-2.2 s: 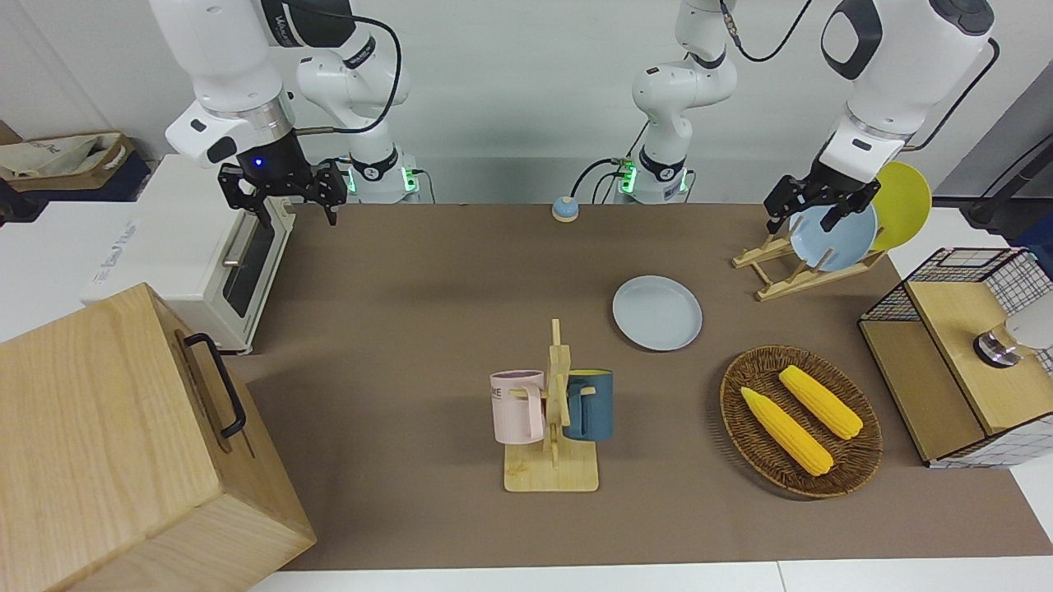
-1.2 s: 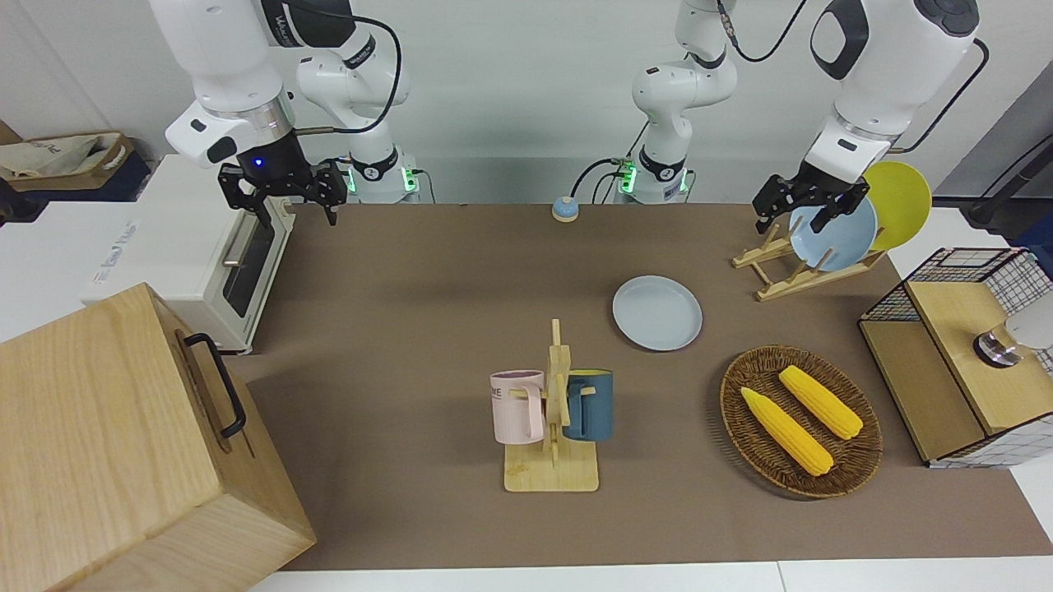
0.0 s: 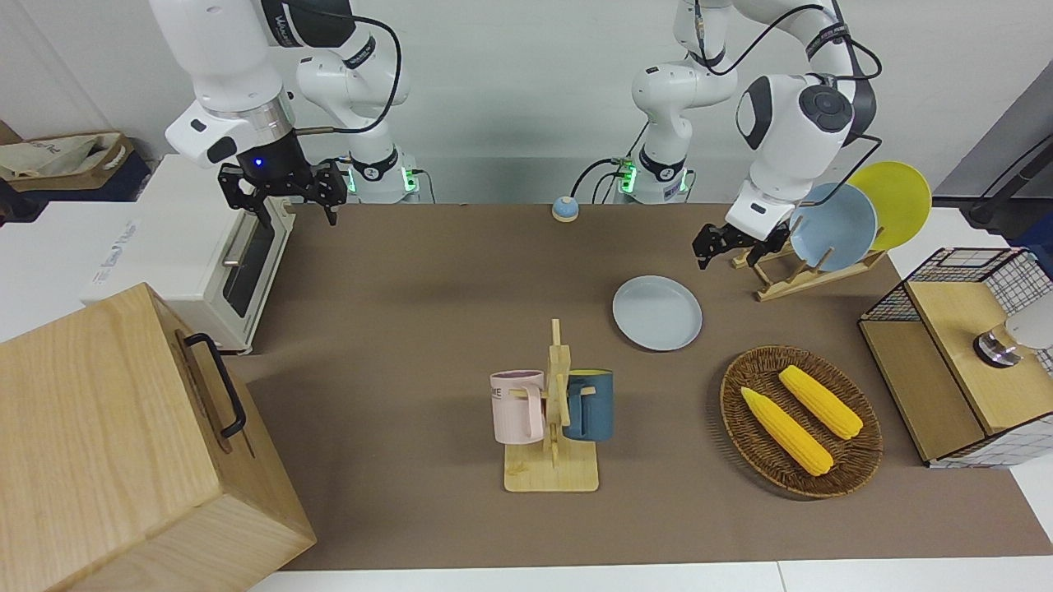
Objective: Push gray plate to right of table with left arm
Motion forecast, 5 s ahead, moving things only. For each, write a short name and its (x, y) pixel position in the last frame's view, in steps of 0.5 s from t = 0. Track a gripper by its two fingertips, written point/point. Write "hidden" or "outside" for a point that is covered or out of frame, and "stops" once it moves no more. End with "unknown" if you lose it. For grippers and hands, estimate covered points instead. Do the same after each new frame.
gray plate: (656, 312) (656, 312) (656, 312) (656, 312) (656, 312) (656, 311) (652, 307) (639, 306) (614, 303) (577, 296) (550, 294)
right gripper: (703, 270)/(750, 266) (693, 280)/(739, 277) (684, 291)/(727, 289) (677, 299)/(718, 297) (676, 302)/(712, 301) (684, 305)/(702, 304) (686, 306)/(693, 304) (674, 304)/(680, 303) (648, 301)/(655, 299) (611, 295)/(618, 293) (584, 291)/(590, 289)

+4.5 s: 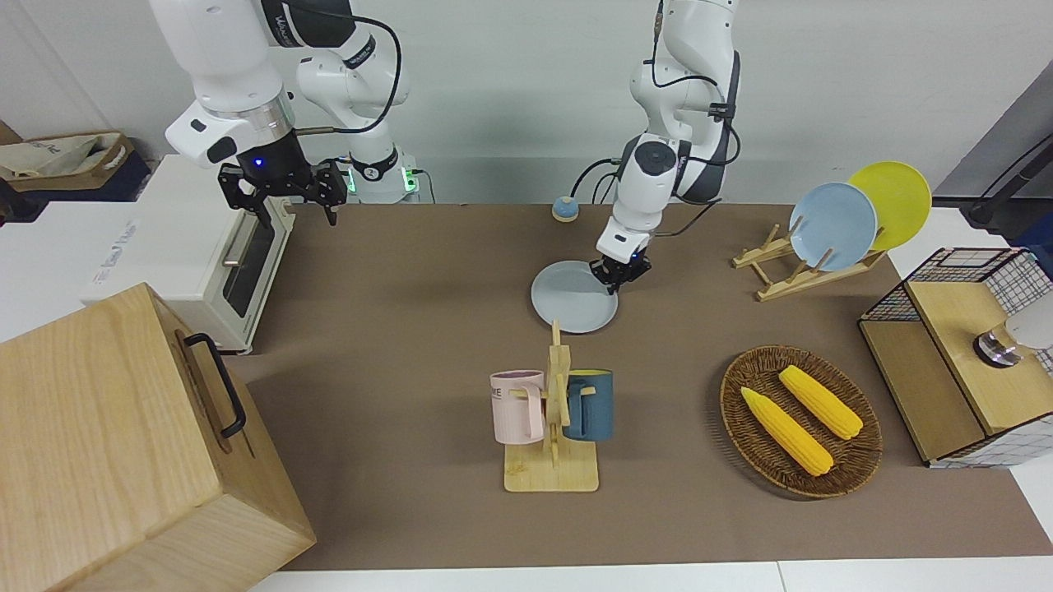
gray plate: (574, 296) (548, 293) (519, 290) (478, 284) (462, 283) (427, 286) (418, 286) stops
right gripper: (609, 294)/(615, 293) (582, 291)/(588, 289) (553, 287)/(558, 285) (514, 280)/(519, 278) (498, 280)/(503, 278) (465, 281)/(470, 280) (450, 284)/(468, 280) (454, 287)/(495, 281) (498, 283)/(543, 278) (591, 263)/(639, 263) (673, 242)/(724, 244)

